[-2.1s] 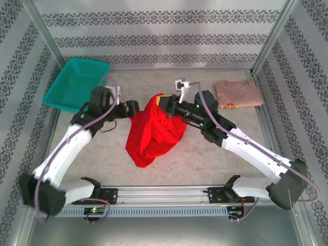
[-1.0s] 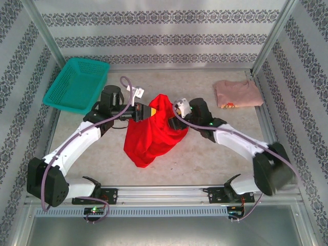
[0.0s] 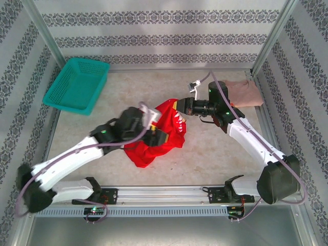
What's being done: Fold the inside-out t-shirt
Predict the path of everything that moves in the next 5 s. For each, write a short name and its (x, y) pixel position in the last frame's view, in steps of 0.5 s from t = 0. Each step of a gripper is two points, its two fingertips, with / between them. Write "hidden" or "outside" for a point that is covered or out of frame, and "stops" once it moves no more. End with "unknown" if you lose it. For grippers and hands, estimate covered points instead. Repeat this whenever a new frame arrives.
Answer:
red t-shirt: (157, 134) (159, 130) (168, 127) (163, 131) (162, 130) (163, 130) (163, 129) (163, 127) (165, 120) (169, 112) (172, 104)
robot's left gripper: (157, 129)/(166, 135) (154, 113)/(154, 113) (150, 110)/(151, 110) (149, 106)/(149, 106) (147, 105)/(147, 105) (132, 112)/(141, 113) (147, 126)/(154, 129) (153, 111)/(153, 111) (153, 107)/(153, 107) (148, 89)/(148, 89) (138, 63)/(138, 63)
robot's right gripper: (172, 106)/(173, 106) (183, 104)/(183, 104) (188, 98)/(189, 98) (177, 121)/(185, 115) (170, 115)/(170, 115) (172, 103)/(172, 103) (171, 102)/(171, 102) (176, 114)/(187, 109) (164, 137)/(172, 131) (186, 102)/(186, 102) (206, 78)/(206, 78)

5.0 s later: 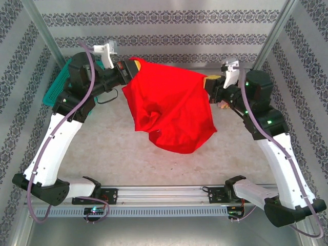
red t-shirt: (172, 104) (177, 102) (178, 104) (176, 115) (173, 125) (174, 127) (176, 129) (178, 130) (180, 131) stops
robot's left gripper: (138, 64)/(138, 64) (143, 61)/(143, 61) (145, 86)/(146, 86) (145, 92)/(145, 92) (134, 98)/(134, 98) (128, 132)/(142, 134) (150, 138)/(155, 141) (158, 127)/(158, 127) (157, 127)/(157, 127) (156, 129)/(156, 129) (156, 130)/(156, 129)
robot's right gripper: (205, 79)/(206, 79) (215, 66)/(215, 66) (176, 106)/(186, 101) (161, 136)/(170, 132) (181, 124)/(181, 124) (178, 124)/(179, 124) (179, 123)/(179, 124) (190, 121)/(191, 120) (178, 139)/(185, 135) (198, 127)/(206, 125) (173, 142)/(179, 139)

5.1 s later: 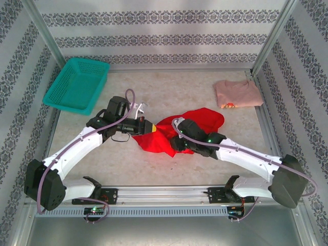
robot's left gripper: (155, 130)/(155, 130) (147, 127)/(147, 127) (148, 135)/(156, 140) (171, 135)/(171, 135) (162, 128)/(162, 128) (161, 128)/(161, 128) (160, 129)/(160, 129) (148, 130)/(156, 132) (154, 133)/(162, 138) (157, 135)/(158, 135) (151, 132)/(151, 132)
robot's right gripper: (172, 141)/(177, 139) (175, 134)/(175, 134) (176, 133)/(177, 133) (178, 133)/(178, 133) (190, 126)/(195, 126) (174, 144)/(181, 136) (171, 143)/(172, 142) (168, 127)/(169, 127) (169, 127)/(170, 127) (175, 126)/(175, 126) (189, 122)/(193, 123)

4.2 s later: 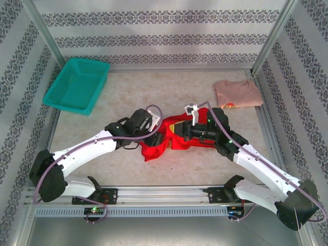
robot's left gripper: (154, 134)/(161, 138) (152, 131)/(152, 131) (155, 134)/(155, 134) (160, 140)/(160, 140) (156, 139)/(157, 139) (152, 131)/(161, 139) (165, 133)/(171, 140) (169, 132)/(169, 133) (165, 126)/(165, 126) (164, 128)/(164, 128) (162, 127)/(162, 127)
robot's right gripper: (170, 127)/(171, 127) (183, 122)/(183, 122) (191, 129)/(198, 129) (177, 143)/(187, 137) (179, 129)/(179, 129) (173, 128)/(173, 128) (173, 128)/(173, 128) (173, 129)/(174, 129) (181, 128)/(186, 126) (173, 145)/(180, 139) (175, 135)/(179, 132)

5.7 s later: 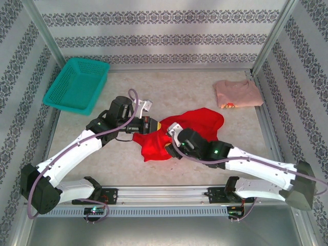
robot's left gripper: (160, 126)/(160, 126) (160, 126)/(160, 126) (159, 126)/(159, 126) (159, 126)/(159, 126) (156, 125)/(156, 125) (145, 122)/(153, 123) (157, 131)/(158, 131) (155, 123)/(155, 123) (146, 124)/(146, 124) (149, 129)/(149, 129) (145, 138)/(148, 138)
robot's right gripper: (167, 145)/(174, 139) (174, 134)/(174, 134) (167, 141)/(175, 135) (174, 134)/(174, 134) (174, 131)/(174, 131) (169, 127)/(169, 127) (169, 127)/(169, 127) (178, 127)/(178, 127) (185, 121)/(185, 121) (178, 133)/(178, 133) (177, 138)/(177, 137)

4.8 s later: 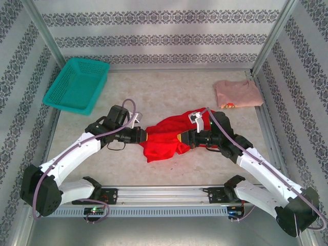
robot's left gripper: (146, 138)/(148, 138) (147, 139)/(153, 140) (157, 137)/(161, 137) (159, 135)/(159, 135) (149, 125)/(149, 125) (143, 132)/(143, 132) (148, 137)/(148, 138) (146, 153)/(146, 153) (134, 124)/(147, 122) (154, 130)/(157, 129) (146, 95)/(146, 95)
robot's right gripper: (178, 137)/(178, 137) (177, 137)/(177, 137) (177, 138)/(178, 137) (178, 137)/(179, 137) (184, 134)/(184, 134) (183, 134)/(184, 134) (175, 144)/(177, 143) (182, 138)/(188, 136) (191, 113)/(204, 113) (188, 118)/(194, 117) (197, 78)/(197, 78)

